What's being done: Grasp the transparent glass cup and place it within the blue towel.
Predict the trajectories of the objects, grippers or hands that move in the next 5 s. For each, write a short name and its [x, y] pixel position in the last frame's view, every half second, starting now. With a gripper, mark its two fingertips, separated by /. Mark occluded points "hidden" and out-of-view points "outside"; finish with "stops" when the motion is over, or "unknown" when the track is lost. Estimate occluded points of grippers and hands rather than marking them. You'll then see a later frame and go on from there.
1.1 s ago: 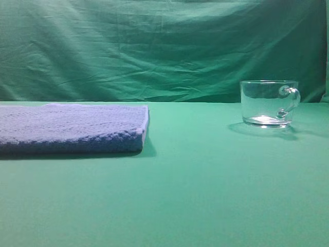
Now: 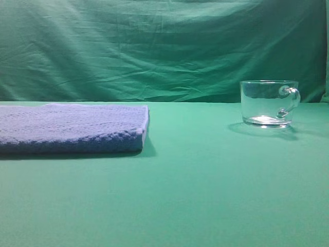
transparent glass cup: [269, 103] [269, 103] [269, 103] [269, 103] [269, 103] [269, 103] [263, 98] [218, 88] [88, 83] [60, 88] [52, 94]
black robot gripper: outside outside outside outside outside [289, 72]/[322, 71] [273, 97]/[302, 96] [234, 89]/[246, 88] [103, 81]/[115, 80] outside outside

